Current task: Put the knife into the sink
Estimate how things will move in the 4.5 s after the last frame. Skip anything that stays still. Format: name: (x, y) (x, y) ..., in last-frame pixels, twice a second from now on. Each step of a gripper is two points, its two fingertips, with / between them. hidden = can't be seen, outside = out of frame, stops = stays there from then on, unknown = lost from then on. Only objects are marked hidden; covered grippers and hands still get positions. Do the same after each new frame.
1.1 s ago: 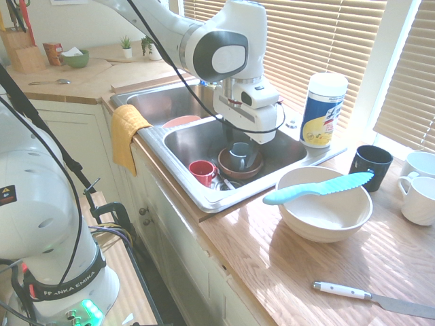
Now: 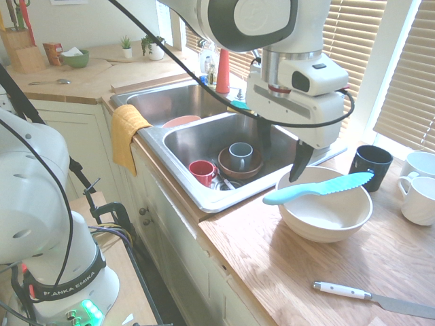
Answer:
light blue plastic knife: (319, 188) (319, 188) (319, 188) (319, 188) (316, 185) (321, 169) (281, 142) (239, 146) (243, 168) (249, 178)
gripper: (293, 174)/(267, 154) (309, 202)/(282, 179) (315, 207)/(288, 184) (310, 202)/(294, 188) (304, 199)/(299, 194) (312, 183)/(306, 179) (261, 130)/(256, 128) (232, 154)/(228, 152) (239, 175)/(235, 173) (244, 186)/(241, 185)

